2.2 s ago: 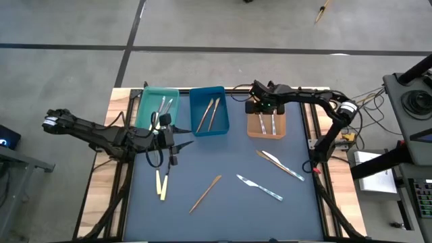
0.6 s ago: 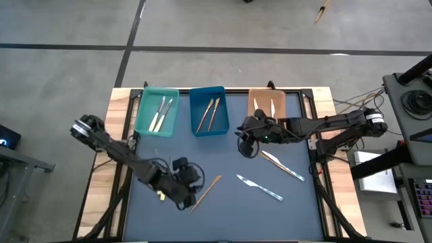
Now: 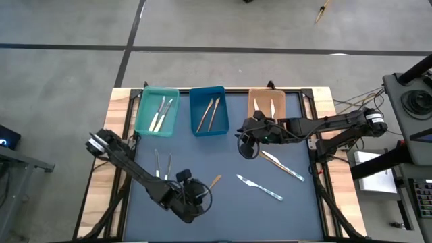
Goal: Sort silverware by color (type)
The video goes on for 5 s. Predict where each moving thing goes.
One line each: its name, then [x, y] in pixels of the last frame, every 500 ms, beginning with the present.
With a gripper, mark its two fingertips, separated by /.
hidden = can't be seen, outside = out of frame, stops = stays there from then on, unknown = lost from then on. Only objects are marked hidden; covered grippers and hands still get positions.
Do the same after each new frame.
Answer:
wooden knife: [205, 194] [205, 194] [205, 194] [205, 193] [205, 192] [199, 171] [194, 142] [190, 112] [198, 118] [201, 119] [206, 122]
robot's left gripper: [203, 186]/[206, 193] [202, 186]/[206, 196] [201, 188]/[205, 197] [202, 191]/[204, 195] [202, 192]/[203, 192] [197, 173]/[197, 173] [192, 142]/[192, 142] [186, 114]/[186, 114] [194, 120]/[194, 120] [198, 122]/[198, 122] [204, 125]/[204, 125]
robot's right gripper: [236, 135]/[237, 131] [236, 135]/[238, 132] [237, 137]/[239, 133] [237, 137]/[239, 133] [238, 137]/[240, 134] [234, 138]/[235, 135] [229, 140]/[230, 137] [220, 130]/[221, 127] [212, 115]/[213, 112] [213, 110]/[215, 106] [213, 110]/[214, 108]

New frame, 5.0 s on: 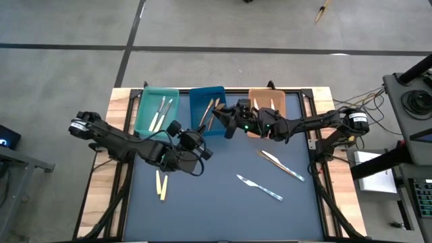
wooden knife: [206, 122] [205, 124] [209, 132] [225, 161] [225, 161] [225, 161] [225, 161] [225, 161] [224, 163] [222, 162] [221, 160]
robot's left gripper: [204, 125]/[204, 125] [203, 124]/[205, 125] [195, 117]/[201, 124] [202, 151]/[203, 157] [214, 158]/[214, 165] [226, 162]/[226, 168] [225, 159]/[224, 165] [223, 159]/[223, 165] [222, 162]/[222, 164] [222, 163]/[222, 163] [214, 156]/[214, 156]
robot's right gripper: [213, 110]/[214, 108] [213, 112]/[213, 111] [212, 110]/[212, 110] [218, 130]/[218, 130] [230, 143]/[230, 143] [238, 148]/[238, 148] [240, 149]/[240, 149] [241, 150]/[241, 150] [241, 150]/[241, 150] [242, 152]/[242, 152] [244, 153]/[244, 153]

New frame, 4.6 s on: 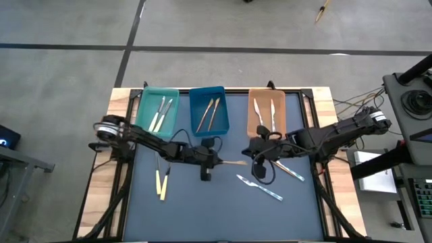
wooden knife: [222, 162] [221, 159] [219, 156] [219, 154] [221, 155] [222, 156] [218, 144] [212, 127] [207, 99] [203, 90] [202, 91]
robot's left gripper: [222, 162]/[222, 162] [211, 155]/[211, 155] [204, 156]/[204, 156] [208, 157]/[208, 157] [216, 158]/[216, 158] [216, 158]/[216, 158] [215, 151]/[214, 157] [193, 124]/[194, 132] [181, 112]/[184, 119] [173, 105]/[176, 111] [172, 104]/[175, 110]
robot's right gripper: [243, 153]/[243, 153] [242, 153]/[242, 153] [223, 154]/[223, 154] [219, 160]/[219, 152] [217, 161]/[216, 151] [217, 159]/[217, 159] [216, 156]/[216, 155] [213, 122]/[213, 122] [201, 91]/[201, 91] [198, 82]/[198, 82] [198, 87]/[198, 87]

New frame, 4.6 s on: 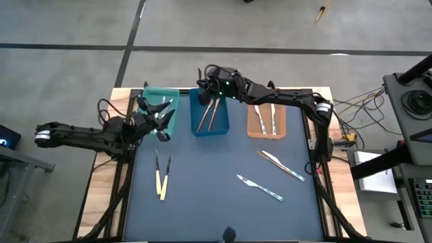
wooden knife: [202, 88] [202, 92] [202, 96] [202, 100] [202, 101] [202, 102] [202, 104] [203, 109] [204, 113] stops
robot's left gripper: [171, 103]/[175, 109] [172, 104]/[175, 110] [173, 104]/[177, 110] [173, 104]/[177, 110] [173, 104]/[177, 111] [173, 105]/[177, 111] [173, 104]/[177, 111] [173, 105]/[177, 111] [174, 105]/[177, 111] [187, 113]/[190, 119] [202, 136]/[204, 142]
robot's right gripper: [198, 82]/[198, 81] [198, 88]/[198, 88] [198, 93]/[198, 93] [198, 97]/[198, 97] [198, 99]/[198, 99] [198, 99]/[198, 99] [197, 99]/[199, 98] [197, 99]/[199, 98] [200, 103]/[201, 102] [216, 119]/[216, 117] [225, 134]/[225, 133]

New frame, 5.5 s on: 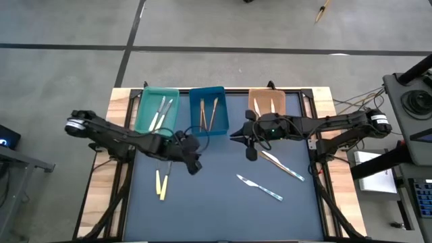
robot's left gripper: [198, 149]/[201, 154] [184, 160]/[187, 164] [168, 172]/[172, 176] [162, 176]/[166, 179] [162, 173]/[167, 176] [164, 173]/[170, 177] [164, 174]/[170, 177] [164, 175]/[169, 178] stops

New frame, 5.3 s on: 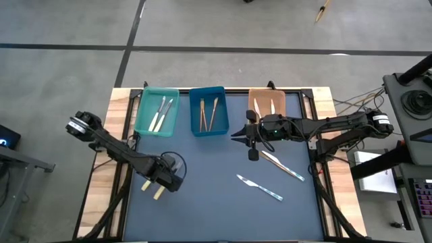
yellow-handled knife: [168, 180] [167, 170] [163, 150] [159, 127] [155, 105] [155, 107] [154, 109] [155, 112] stops
robot's left gripper: [169, 178]/[169, 178] [170, 169]/[171, 170] [169, 143]/[169, 143] [160, 120]/[160, 120] [156, 104]/[157, 104] [155, 110]/[155, 110] [154, 108]/[155, 108] [155, 110]/[156, 110] stops

